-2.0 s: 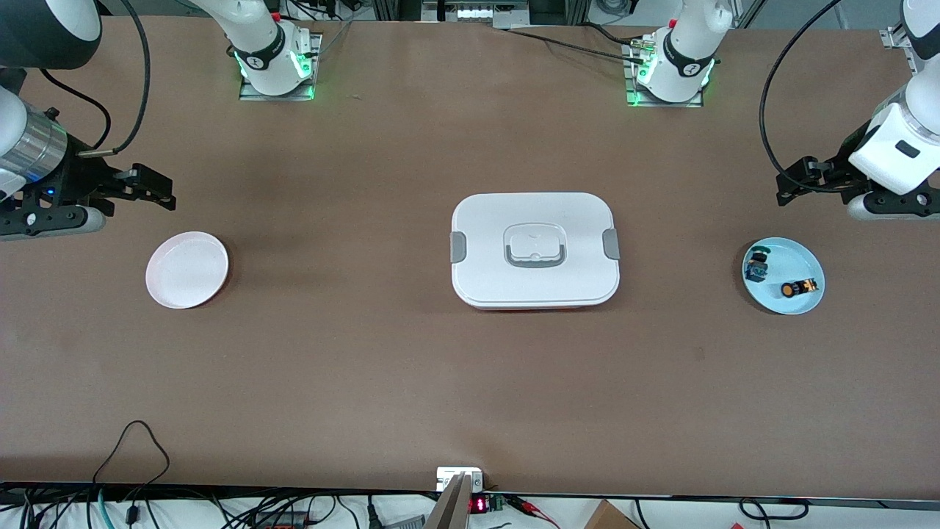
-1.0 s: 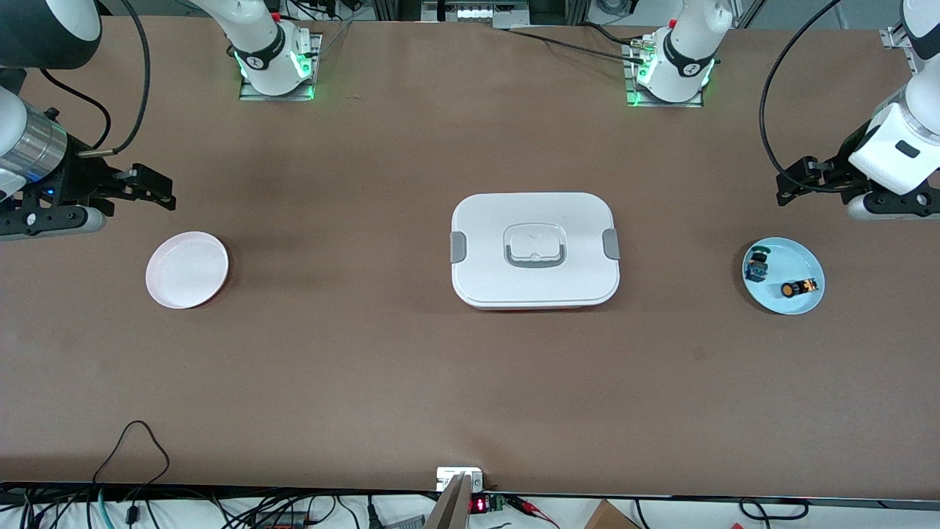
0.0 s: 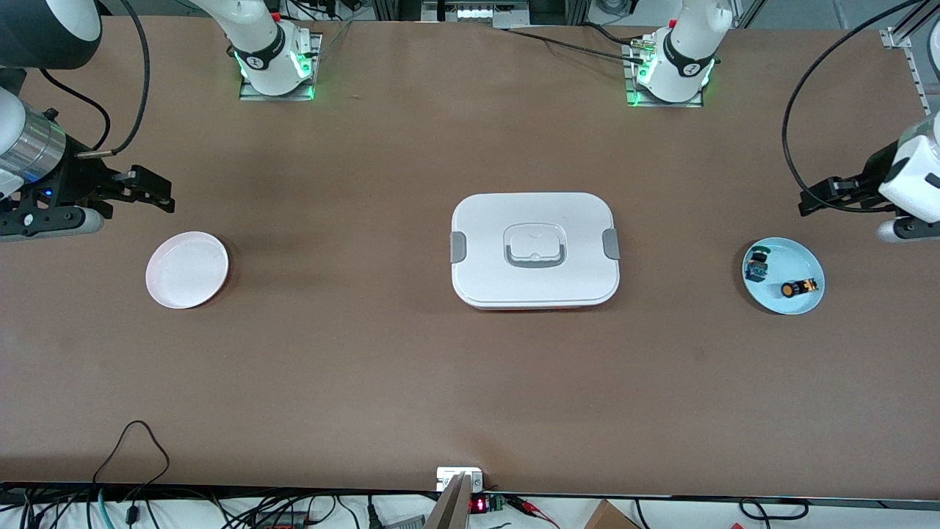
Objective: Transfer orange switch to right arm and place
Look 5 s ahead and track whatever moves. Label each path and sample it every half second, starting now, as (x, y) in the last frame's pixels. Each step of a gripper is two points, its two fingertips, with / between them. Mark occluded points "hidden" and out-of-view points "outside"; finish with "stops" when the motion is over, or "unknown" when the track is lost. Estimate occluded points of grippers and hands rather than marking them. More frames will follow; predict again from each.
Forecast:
orange and black switch: (799, 288) (799, 288) (799, 288) (799, 288) (799, 288) (799, 288) (799, 288) (799, 288) (807, 286) (808, 276) (791, 258)
robot's left gripper: (801, 210)/(857, 205) (819, 223)/(868, 211) (825, 264)/(868, 254) (802, 293)/(837, 286) (799, 293)/(832, 287) (790, 291)/(822, 286) (787, 291)/(818, 286) (782, 290)/(805, 286) (788, 293)/(812, 290) (807, 277)/(832, 277) (776, 256)/(799, 261)

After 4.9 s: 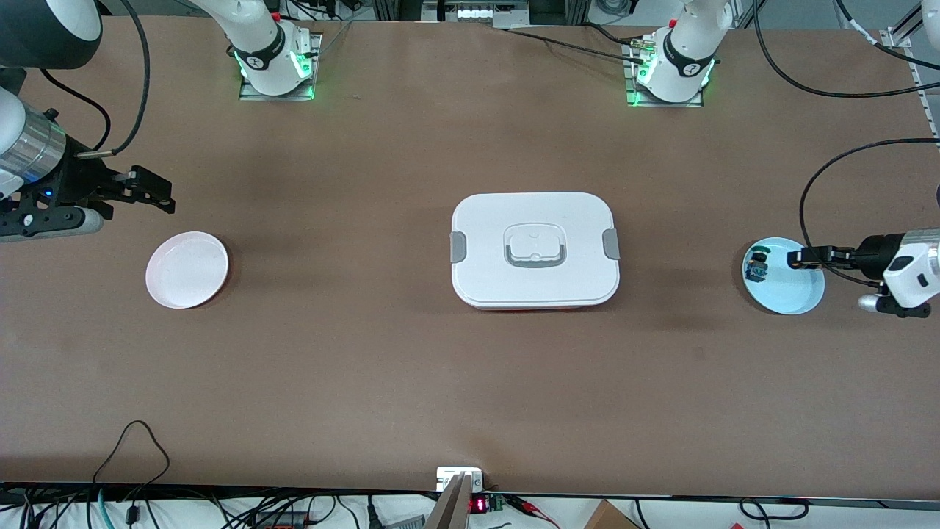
orange and black switch: (802, 259) (737, 255) (670, 251) (590, 248) (530, 247) (492, 244) (483, 242) (477, 240) stops
robot's left gripper: (786, 258)/(810, 262) (722, 244)/(739, 263) (660, 231)/(663, 266) (585, 227)/(580, 268) (525, 226)/(522, 269) (480, 223)/(482, 266) (474, 220)/(477, 264) (469, 219)/(472, 262) stops
robot's right gripper: (114, 214)/(170, 209) (144, 211)/(195, 202) (240, 190)/(265, 171) (348, 202)/(356, 186) (424, 233)/(423, 217) (458, 240)/(457, 218) (460, 243)/(459, 220) (474, 246)/(476, 227) (477, 245)/(478, 230) stops

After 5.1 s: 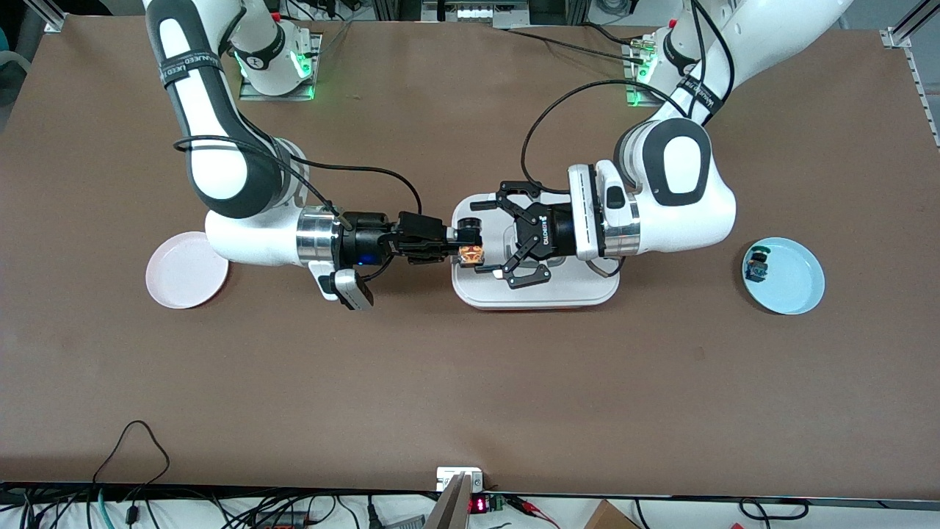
orange and black switch: (470, 242) (413, 246) (329, 234) (247, 231) (215, 232) (196, 234) (200, 243) (206, 252) (209, 261) stops
robot's left gripper: (467, 216)/(471, 263) (484, 207)/(489, 267) (528, 201)/(526, 260) (559, 193)/(560, 248) (588, 188)/(602, 234) (661, 189)/(697, 224) (725, 198)/(780, 219) (775, 203)/(838, 207) (782, 195)/(843, 196) stops
robot's right gripper: (479, 242)/(480, 234) (424, 250)/(422, 241) (332, 236)/(332, 226) (248, 232)/(257, 223) (176, 240)/(192, 234) (190, 239)/(206, 235) (195, 244)/(210, 241) (194, 257)/(209, 255) (199, 268)/(214, 265) (190, 269)/(218, 264) (162, 248)/(206, 240)

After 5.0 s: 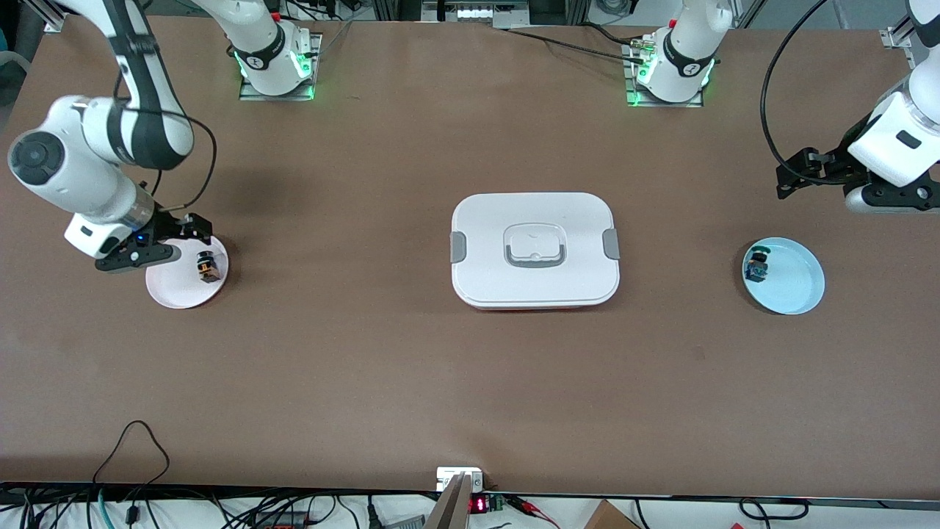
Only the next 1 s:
robot's right gripper: (162, 248)/(206, 240) (150, 205)/(201, 197) (135, 181)/(192, 170)

